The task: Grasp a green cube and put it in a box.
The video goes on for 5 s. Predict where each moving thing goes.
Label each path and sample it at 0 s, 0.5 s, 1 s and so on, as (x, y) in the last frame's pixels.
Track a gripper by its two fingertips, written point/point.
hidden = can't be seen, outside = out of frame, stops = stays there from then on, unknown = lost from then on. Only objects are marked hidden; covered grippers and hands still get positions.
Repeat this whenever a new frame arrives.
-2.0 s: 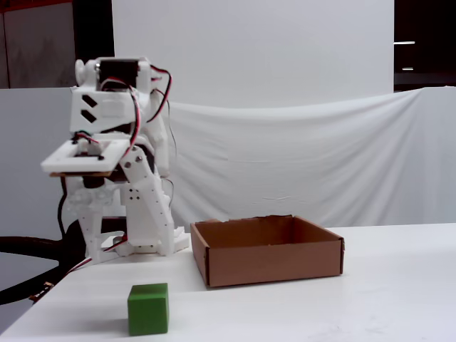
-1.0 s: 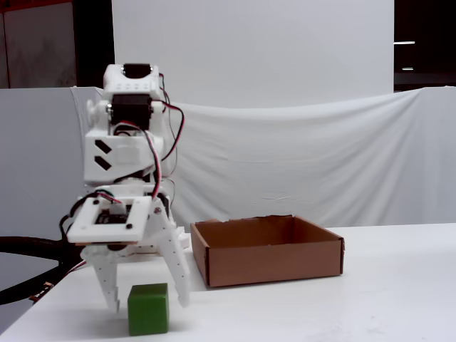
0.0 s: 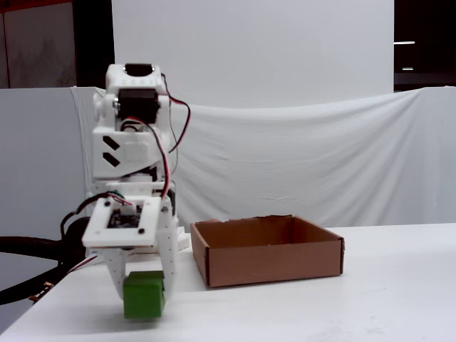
green cube: (144, 294) (189, 196) (224, 187) (245, 234) (241, 252) stops
white robot gripper: (124, 303)/(168, 301) (172, 201)/(210, 197) (208, 194)/(241, 183) (229, 242)/(257, 230) (225, 256)/(257, 247) (237, 201)/(280, 191) (190, 214)/(228, 208) (143, 227)/(175, 225) (137, 243)/(168, 241) (132, 258)/(160, 258) (129, 261)/(160, 261)

